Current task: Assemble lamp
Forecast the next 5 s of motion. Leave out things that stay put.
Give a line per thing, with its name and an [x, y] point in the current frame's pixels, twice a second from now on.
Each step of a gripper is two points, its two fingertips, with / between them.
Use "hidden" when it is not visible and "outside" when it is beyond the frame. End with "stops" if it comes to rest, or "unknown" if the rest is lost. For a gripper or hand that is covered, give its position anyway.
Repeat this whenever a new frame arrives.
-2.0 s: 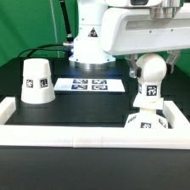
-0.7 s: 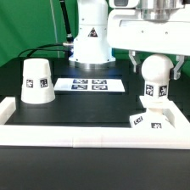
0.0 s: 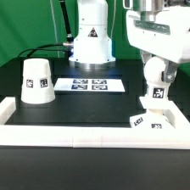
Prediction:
gripper: [151, 72]/[166, 80] [147, 73]/[175, 80] [145, 75]/[180, 78] [142, 77]/[179, 76] [142, 79]/[176, 75] [146, 78]/[172, 75] [145, 76]/[176, 76] [146, 75]/[176, 78] [149, 75]/[172, 79] [156, 75]/[170, 79] [162, 75]/[164, 80]

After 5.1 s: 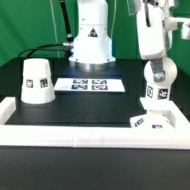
white lamp bulb: [159, 79] [158, 79] [158, 79] [158, 79] [158, 79] [158, 79] [158, 79] [158, 79] [156, 78] [153, 78] [151, 77]
white lamp base: [154, 119] [154, 119] [154, 119] [154, 119] [154, 119] [154, 119] [154, 119] [154, 119] [152, 119] [148, 118] [147, 118]
gripper: [163, 75]/[161, 80] [165, 75]/[161, 81] [160, 76]/[170, 81] [149, 76]/[176, 80] [144, 76]/[180, 78] [141, 78]/[178, 77] [142, 79]/[175, 76] [144, 78]/[173, 76] [140, 76]/[172, 78] [138, 74]/[167, 78] [133, 57]/[169, 60]

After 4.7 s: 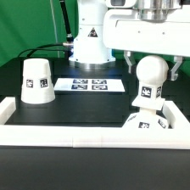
gripper: [139, 73]/[168, 77] [131, 46]/[167, 47] [112, 34]/[145, 33] [95, 47]/[125, 47] [87, 51]/[115, 51] [52, 54]/[78, 54] [52, 55]/[78, 55] [43, 55]/[68, 55] [38, 62]/[63, 64] [37, 66]/[62, 68] [45, 69]/[54, 69]

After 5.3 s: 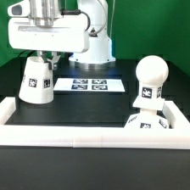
white lamp shade: [37, 81] [37, 81] [55, 67] [72, 54] [89, 41] [108, 34] [129, 26] [147, 23] [151, 39] [151, 41] [150, 56]
gripper: [48, 69]/[50, 69] [49, 69]/[51, 69] [73, 47]/[75, 47] [77, 45]/[78, 44] [103, 22]/[105, 22] [134, 10]/[136, 10] [138, 8]/[140, 8] outside [169, 17]/[171, 16] [169, 18]/[171, 17] [166, 37]/[168, 37]

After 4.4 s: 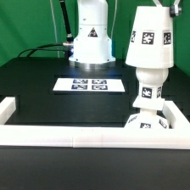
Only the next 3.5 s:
white lamp shade: [151, 38] [150, 53] [148, 67] [146, 77] [140, 78] [133, 78] [133, 81] [132, 82]
white lamp base: [148, 118] [146, 118] [145, 119] [143, 118] [137, 117] [130, 116] stops
gripper: [169, 17]/[171, 17] [166, 33]/[169, 33] [168, 50]/[170, 49] [166, 58]/[168, 58] [161, 57]/[175, 57] [150, 57]/[188, 55] [147, 31]/[186, 27] [146, 29]/[184, 24]

